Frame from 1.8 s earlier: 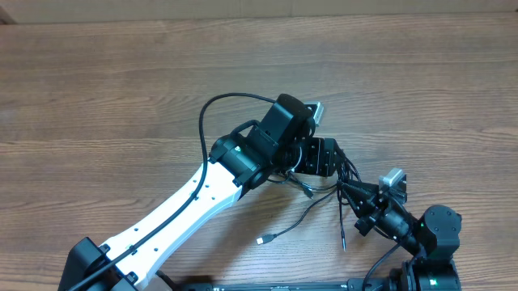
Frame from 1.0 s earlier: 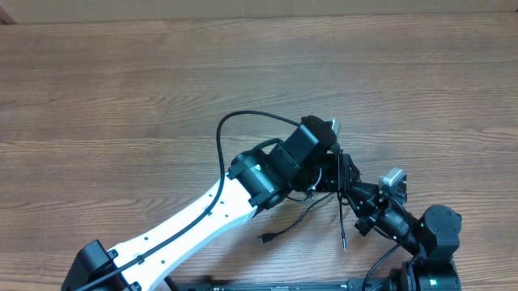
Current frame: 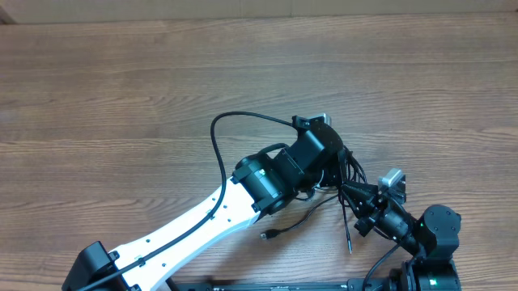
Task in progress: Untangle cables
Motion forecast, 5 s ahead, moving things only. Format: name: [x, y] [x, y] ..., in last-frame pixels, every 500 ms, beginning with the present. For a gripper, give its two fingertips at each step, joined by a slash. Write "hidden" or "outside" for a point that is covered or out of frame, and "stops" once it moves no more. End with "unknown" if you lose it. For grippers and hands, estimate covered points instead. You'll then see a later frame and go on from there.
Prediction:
black cable bundle: [331, 184] [332, 184] [329, 182] [328, 180] [327, 175] [321, 173] [313, 180] [312, 181] [312, 181] [314, 182] [317, 183]
robot's left gripper: [340, 165]/[342, 165] [341, 166]/[342, 166] [337, 167]/[338, 167] [324, 149]/[324, 149] [337, 151]/[337, 151] [353, 148]/[354, 147] [344, 125]/[344, 125] [322, 148]/[331, 144] [313, 152]/[327, 148] [314, 154]/[329, 147] [318, 156]/[332, 149]

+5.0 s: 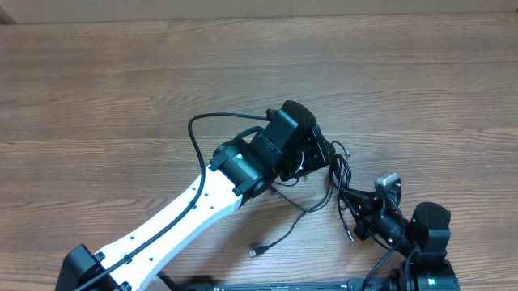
black cable bundle: [317, 183] [317, 183] [324, 183] [325, 190] [329, 195] [331, 180] [324, 170] [321, 169] [321, 170] [318, 160] [320, 138]
robot's left gripper: [318, 156]/[332, 149] [318, 156]/[332, 149] [316, 153]/[330, 145] [326, 145]/[342, 137] [349, 148]/[361, 141] [330, 137]/[340, 129] [311, 135]/[321, 123] [319, 144]/[327, 126] [329, 138]/[329, 137] [327, 123]/[327, 122] [337, 109]/[337, 109]
robot's right gripper: [342, 191]/[342, 191] [342, 190]/[342, 190] [355, 187]/[355, 187] [349, 188]/[349, 188] [352, 175]/[352, 175] [360, 155]/[360, 155] [351, 141]/[351, 141] [345, 145]/[345, 145] [344, 147]/[344, 147] [340, 162]/[340, 162] [338, 168]/[341, 163]

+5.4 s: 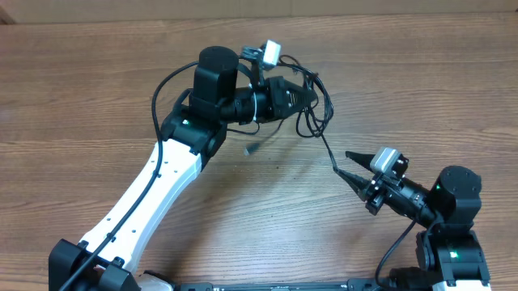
black cable bundle: [306, 108] [338, 128] [347, 132] [351, 135] [337, 148] [325, 154] [334, 149] [338, 141] [340, 150] [332, 157] [324, 167]
robot's left gripper: [314, 97]/[314, 97] [340, 126]/[340, 126] [353, 142]/[353, 142] [353, 138]/[353, 138] [336, 137]/[337, 137] [330, 143]/[330, 143] [333, 138]/[333, 138] [346, 138]/[346, 138] [352, 143]/[352, 143] [333, 140]/[333, 140] [331, 152]/[331, 152]
robot's right gripper: [336, 167]/[344, 155] [338, 160]/[348, 147] [342, 152]/[345, 148] [342, 149]/[342, 149] [344, 147]/[344, 146] [349, 144]/[349, 144] [340, 162]/[356, 145] [339, 164]/[354, 149] [345, 155]/[345, 155] [344, 146]/[344, 146] [350, 150]/[352, 147]

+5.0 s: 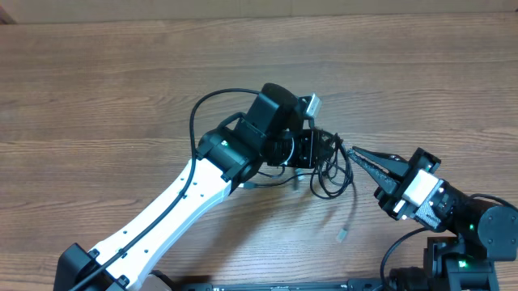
black cable bundle: [324, 167] [321, 162] [343, 152] [338, 143] [342, 147] [344, 142] [333, 145] [339, 135] [345, 135] [346, 136] [341, 139]
robot's left gripper: [331, 152]/[331, 152] [323, 142]/[323, 142] [334, 141]/[334, 141] [338, 139]/[338, 139] [339, 142]/[339, 142] [335, 137]/[335, 140] [292, 144]/[294, 144] [247, 141]/[252, 141] [273, 147]/[278, 147] [285, 151]/[298, 138] [299, 151]/[316, 128]
robot's right gripper: [350, 150]/[352, 147] [356, 137]/[361, 133] [355, 144]/[361, 141] [344, 159]/[354, 152] [342, 155]/[356, 148] [351, 150]/[351, 150] [355, 136]/[355, 136] [367, 121]/[367, 121] [367, 130]/[367, 130] [369, 129]/[369, 129] [364, 130]/[364, 130]

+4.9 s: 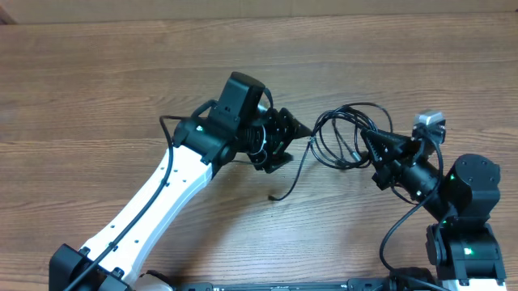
black cable bundle: [342, 139] [340, 139] [338, 139] [337, 138] [341, 132] [335, 127] [328, 134] [323, 143] [332, 151] [342, 158] [345, 162]
robot's left gripper: [294, 156]/[311, 132] [316, 149]/[334, 129] [313, 146]/[331, 128] [314, 140]/[320, 135] [318, 131]/[319, 131] [317, 120]/[318, 120] [306, 124]/[306, 124] [303, 137]/[303, 137] [313, 147]/[313, 147] [340, 153]/[340, 153] [341, 154]/[341, 154]
robot's right gripper: [364, 131]/[364, 131] [363, 130]/[363, 130] [360, 128]/[360, 128] [354, 133]/[354, 133] [352, 136]/[353, 134] [348, 144]/[358, 140] [352, 147]/[372, 141] [355, 141]/[383, 127] [352, 148]/[381, 126] [349, 149]/[372, 130] [346, 151]/[366, 132]

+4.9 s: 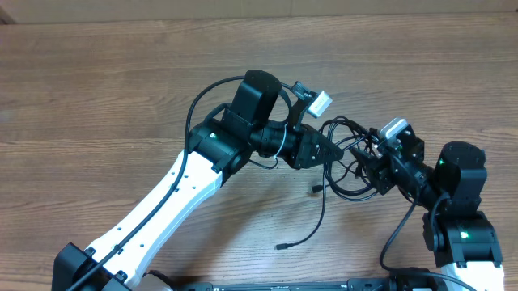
black cable bundle: [346, 162] [342, 165] [345, 162] [337, 153] [329, 142] [329, 140] [329, 137] [332, 138] [337, 141] [342, 144] [346, 147]
robot's left gripper: [341, 154]/[341, 154] [341, 154]/[341, 154] [340, 154]/[340, 154] [340, 155]/[341, 155] [314, 131]/[314, 132] [308, 131]/[308, 131] [309, 130]/[309, 130] [330, 131]/[330, 131] [332, 133]/[332, 133] [339, 134]/[339, 134] [344, 143]/[344, 143]
robot's right gripper: [351, 147]/[367, 132] [339, 156]/[356, 135] [340, 145]/[362, 128] [339, 143]/[362, 130] [335, 147]/[354, 134] [340, 132]/[358, 116] [342, 131]/[357, 121] [330, 142]/[338, 140] [331, 130]/[338, 128] [335, 124]/[338, 121] [336, 121]/[338, 119]

